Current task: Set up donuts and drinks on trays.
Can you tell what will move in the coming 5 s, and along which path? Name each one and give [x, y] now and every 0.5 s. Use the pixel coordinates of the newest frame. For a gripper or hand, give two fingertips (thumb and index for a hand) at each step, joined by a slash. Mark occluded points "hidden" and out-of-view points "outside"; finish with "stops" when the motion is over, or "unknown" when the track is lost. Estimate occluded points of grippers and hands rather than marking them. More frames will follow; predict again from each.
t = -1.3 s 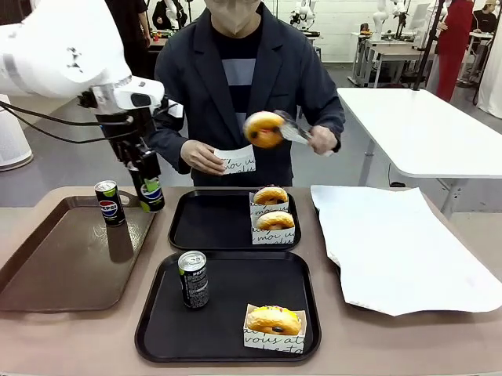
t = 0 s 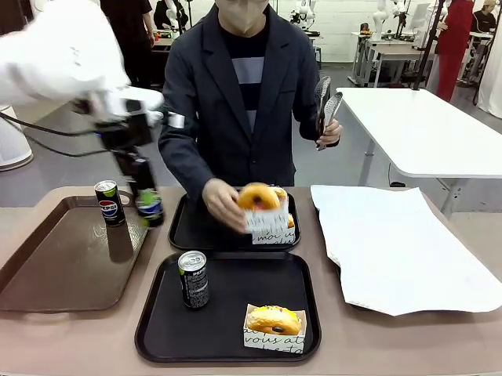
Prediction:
black and green Pepsi can: [147, 204] [84, 204] [64, 205] [134, 208] [184, 203] [194, 206] [198, 209] stops
donut with red icing: [258, 201] [268, 249] [272, 269] stops
white printed paper box: [264, 214] [272, 258] [275, 276] stops
metal tongs: [325, 112] [331, 110] [322, 116] [292, 118] [287, 117] [292, 121] [301, 125] [306, 128] [308, 128] stops
hand on the left: [240, 197]/[245, 214] [250, 235]/[247, 252] [207, 182]/[200, 186] outside outside outside outside outside outside outside outside
hand on the right: [324, 123]/[325, 130] [328, 120]/[329, 128] [318, 126]/[318, 135] [290, 130]/[291, 138] [284, 129]/[286, 137] [289, 134]/[290, 141] [298, 137]/[298, 145] [302, 140]/[302, 148] [304, 141]/[305, 149] stops
robot's left gripper: [155, 204]/[145, 196] [56, 205]/[52, 195] [64, 210]/[60, 199] [130, 206]/[122, 195] [190, 206]/[178, 196] [202, 210]/[190, 201] [205, 215]/[193, 206] [206, 214]/[191, 204] [208, 204]/[187, 191] [191, 195]/[168, 184] [188, 197]/[164, 186]

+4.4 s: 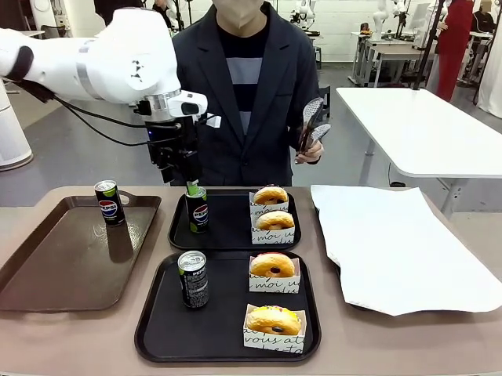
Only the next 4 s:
robot's left gripper: [194, 195]/[172, 183] [187, 197]/[164, 186] [187, 196]/[164, 185] [106, 169]/[77, 161] [60, 177]/[27, 169] [60, 175]/[27, 167] [47, 164]/[22, 176] outside outside

